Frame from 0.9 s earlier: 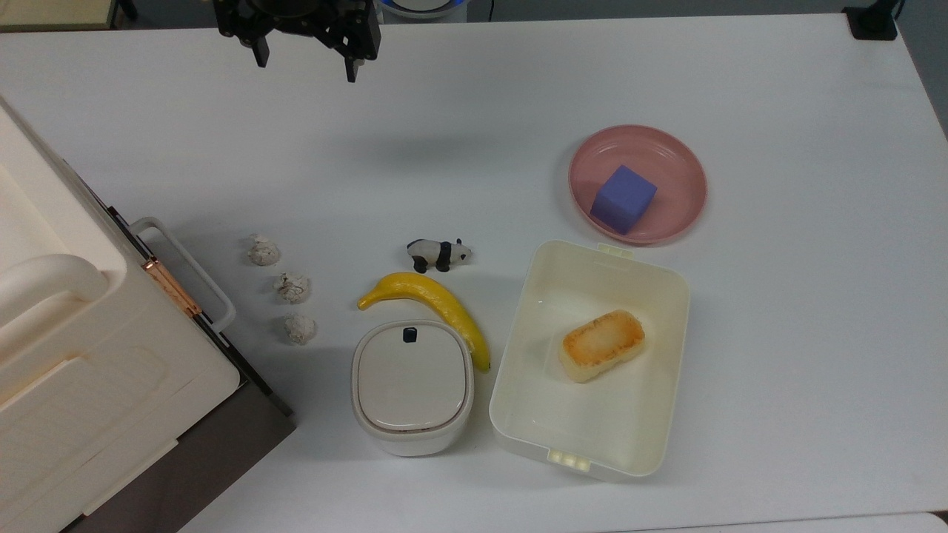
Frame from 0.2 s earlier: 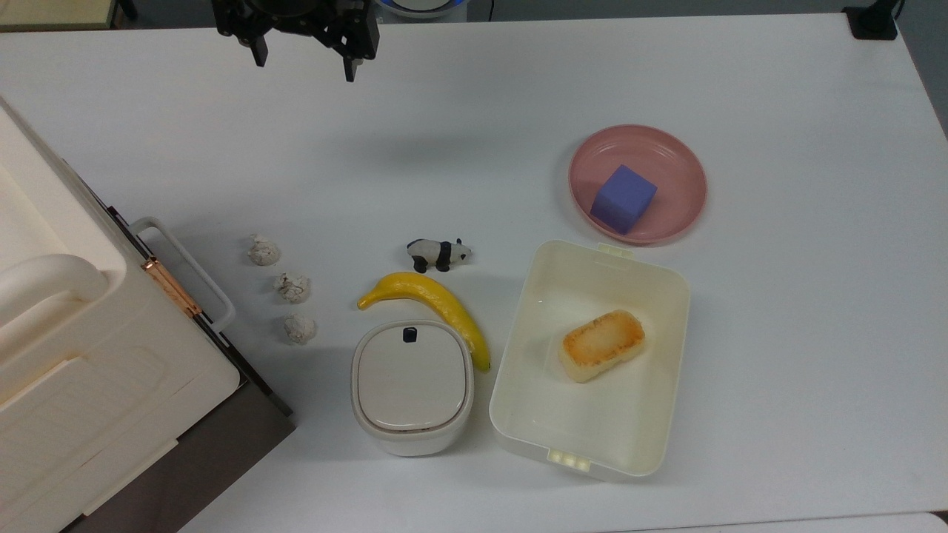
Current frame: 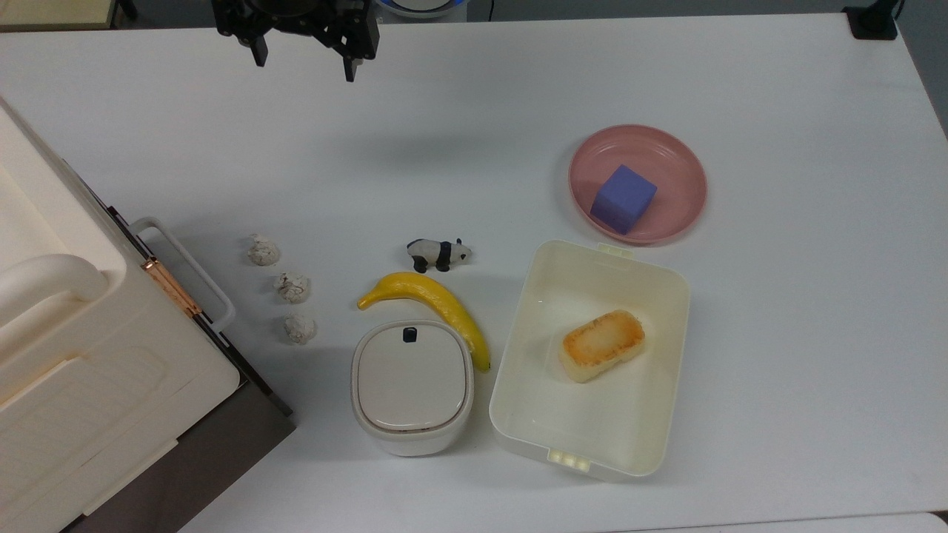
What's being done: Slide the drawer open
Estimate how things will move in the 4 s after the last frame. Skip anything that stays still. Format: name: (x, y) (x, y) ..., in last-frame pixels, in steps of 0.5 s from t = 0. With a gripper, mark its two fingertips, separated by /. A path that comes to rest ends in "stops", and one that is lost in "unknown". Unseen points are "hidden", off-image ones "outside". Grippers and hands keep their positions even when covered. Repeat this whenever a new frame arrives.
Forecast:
dark wooden drawer with white handle: (113, 326) (113, 326) (113, 326) (113, 326) (113, 326) (113, 326) (113, 326) (123, 319) (157, 298)
gripper: (267, 63)/(348, 76) (268, 63)/(348, 76) (268, 74)/(351, 71) (242, 151)/(321, 131) (206, 239)/(283, 222) (187, 262)/(255, 250) (183, 279)/(225, 271) (190, 276)/(219, 271) (263, 244)/(290, 236)

